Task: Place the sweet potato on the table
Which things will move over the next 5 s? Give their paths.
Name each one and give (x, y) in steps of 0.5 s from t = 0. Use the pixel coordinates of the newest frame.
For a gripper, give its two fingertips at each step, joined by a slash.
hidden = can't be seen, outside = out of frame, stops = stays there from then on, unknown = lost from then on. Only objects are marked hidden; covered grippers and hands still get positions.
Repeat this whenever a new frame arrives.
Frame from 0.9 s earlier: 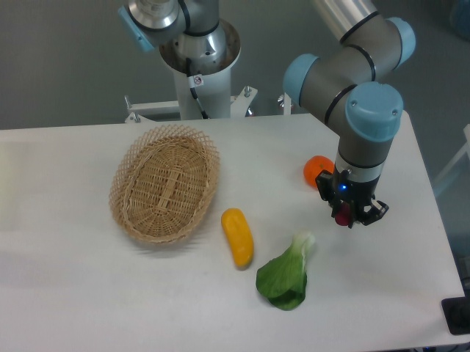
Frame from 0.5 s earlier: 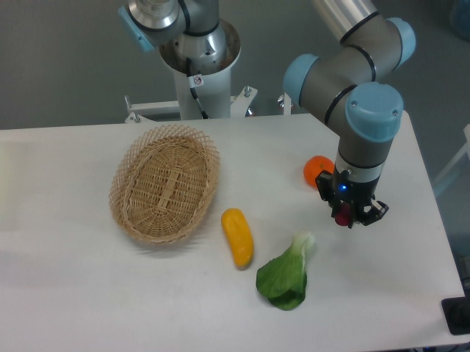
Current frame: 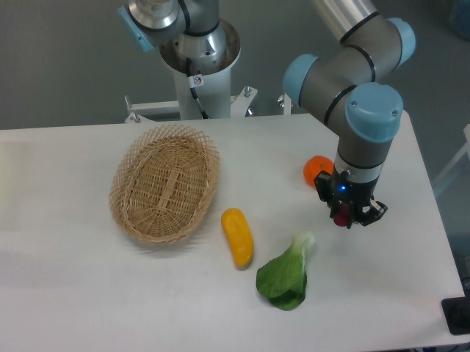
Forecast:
purple sweet potato: (343, 213) (316, 230) (266, 253) (209, 267) (150, 269) (105, 271) (65, 271) (62, 267) (61, 267) (62, 269) (63, 271)
gripper: (349, 223)/(337, 215) (321, 238)/(309, 230) (271, 264)/(260, 256) (219, 284)/(208, 276) (140, 289)/(132, 279) (62, 295)/(55, 284) (55, 284)/(43, 264) (49, 290)/(30, 256) (136, 300)/(112, 274) (242, 294)/(207, 269) (314, 271)/(276, 246)

